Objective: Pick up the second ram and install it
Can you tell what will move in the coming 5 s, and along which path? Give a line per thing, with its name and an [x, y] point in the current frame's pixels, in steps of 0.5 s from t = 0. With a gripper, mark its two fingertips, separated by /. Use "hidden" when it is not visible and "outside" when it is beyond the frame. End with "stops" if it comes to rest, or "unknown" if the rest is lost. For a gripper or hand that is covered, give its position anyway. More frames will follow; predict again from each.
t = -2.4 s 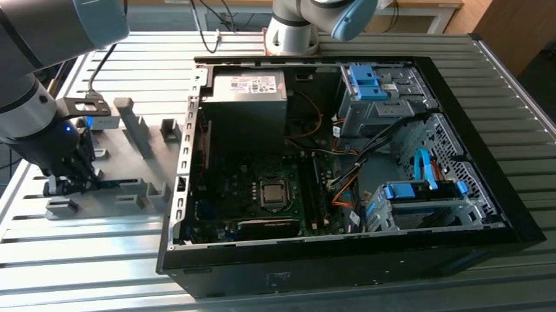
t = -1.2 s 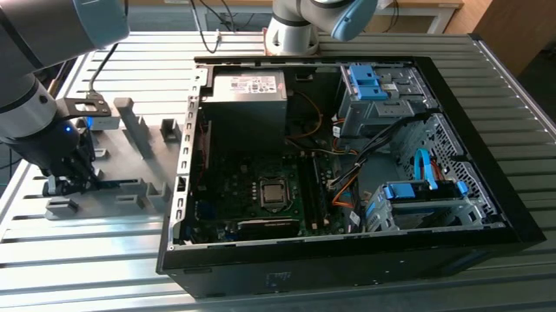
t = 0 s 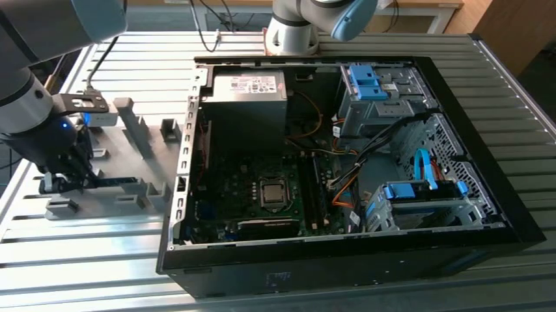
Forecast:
blue RAM stick: [89, 184] [87, 182] [86, 181] [84, 180] [83, 178] [81, 176] [78, 174] [73, 169] [67, 163] [60, 156] [54, 149]
gripper: [93, 183]/[93, 185] [92, 182]/[91, 184] [91, 181]/[90, 183] [89, 179]/[89, 181] [88, 178]/[87, 180] [87, 177]/[86, 179] [85, 175]/[85, 177] [80, 170]/[80, 172] [74, 164]/[74, 166] [69, 158]/[68, 160] [62, 151]/[61, 153]

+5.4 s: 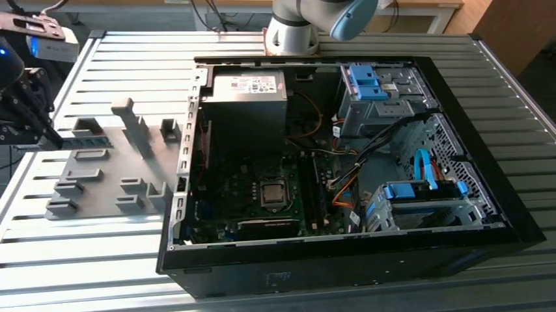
blue RAM stick: [49, 144] [41, 135] [34, 127] [30, 121] [27, 116] [31, 114] [36, 113] [40, 111] [44, 110] [57, 109] [72, 108]
gripper: [57, 146]/[56, 148] [49, 137]/[48, 140] [42, 129]/[40, 132] [36, 123]/[35, 126] [31, 118]/[30, 121] [26, 113]/[24, 115] [26, 113]/[24, 115] [28, 112]/[27, 115] [42, 112]/[41, 115] [55, 112]/[54, 115] [70, 112]/[69, 114]

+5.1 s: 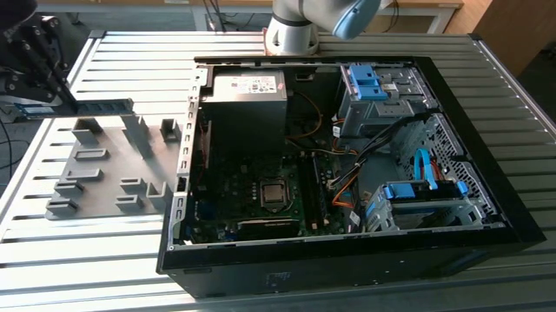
blue RAM stick: [75, 108] [90, 108] [106, 108] [124, 107] [143, 107] [159, 107] [175, 107] [190, 107] [205, 107] [219, 106] [233, 106]
gripper: [73, 112]/[72, 114] [88, 112]/[87, 114] [104, 112]/[103, 114] [120, 112]/[119, 114] [138, 112]/[137, 114] [157, 112]/[156, 114] [171, 111]/[171, 114] [186, 111]/[186, 114] [200, 111]/[200, 113] [214, 111]/[214, 113] [227, 111]/[227, 113]

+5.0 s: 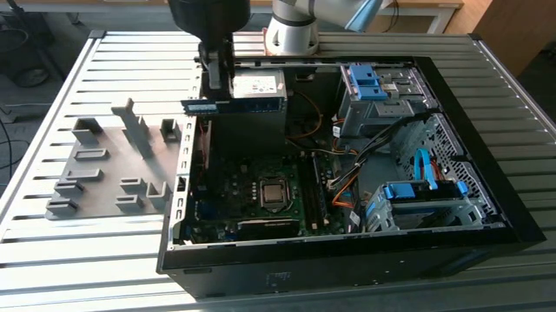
blue RAM stick: [233, 106] [246, 106] [260, 106] [276, 105] [291, 105] [301, 105] stops
gripper: [227, 111]/[227, 113] [240, 111]/[240, 113] [255, 110]/[255, 113] [270, 110]/[270, 112] [285, 110]/[285, 112] [291, 110]/[292, 112] stops

